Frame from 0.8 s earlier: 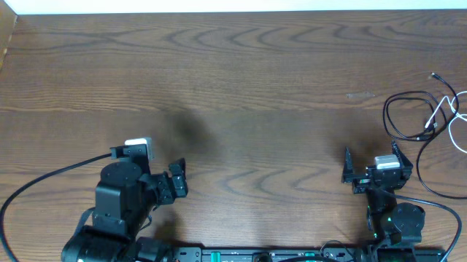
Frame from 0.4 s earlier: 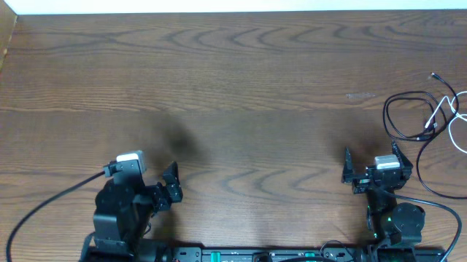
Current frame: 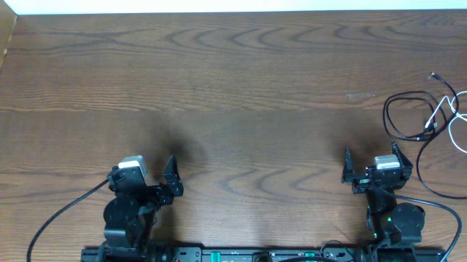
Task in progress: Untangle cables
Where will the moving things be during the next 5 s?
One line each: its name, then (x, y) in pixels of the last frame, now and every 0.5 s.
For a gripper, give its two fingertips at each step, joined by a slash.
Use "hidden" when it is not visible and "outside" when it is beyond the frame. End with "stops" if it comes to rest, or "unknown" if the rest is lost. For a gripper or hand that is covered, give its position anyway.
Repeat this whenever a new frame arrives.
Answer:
robot's left gripper: (136, 163)/(173, 158) (136, 147)/(174, 147) (139, 146)/(177, 149) stops

